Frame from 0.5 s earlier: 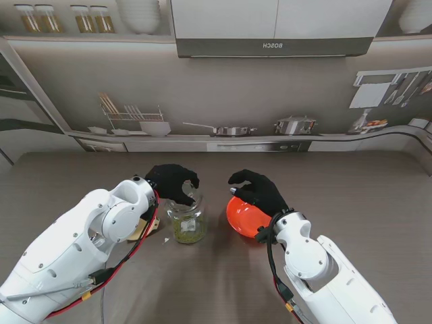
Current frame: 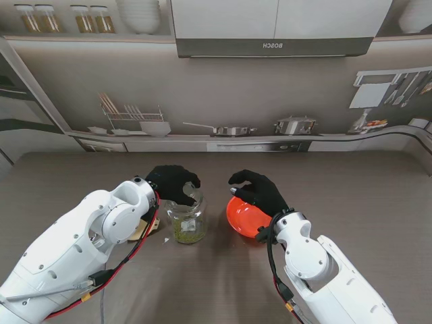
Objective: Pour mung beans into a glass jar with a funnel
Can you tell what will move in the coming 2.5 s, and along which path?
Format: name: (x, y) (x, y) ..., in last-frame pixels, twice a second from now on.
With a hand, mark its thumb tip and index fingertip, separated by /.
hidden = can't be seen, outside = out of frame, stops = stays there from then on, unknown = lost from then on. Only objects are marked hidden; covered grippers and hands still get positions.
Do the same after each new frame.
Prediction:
left black-gloved robot hand: (195, 203)/(199, 186) (197, 206)/(202, 184) (200, 201)/(203, 173) (194, 189)/(195, 164) (185, 196)/(186, 167) (185, 196)/(184, 167)

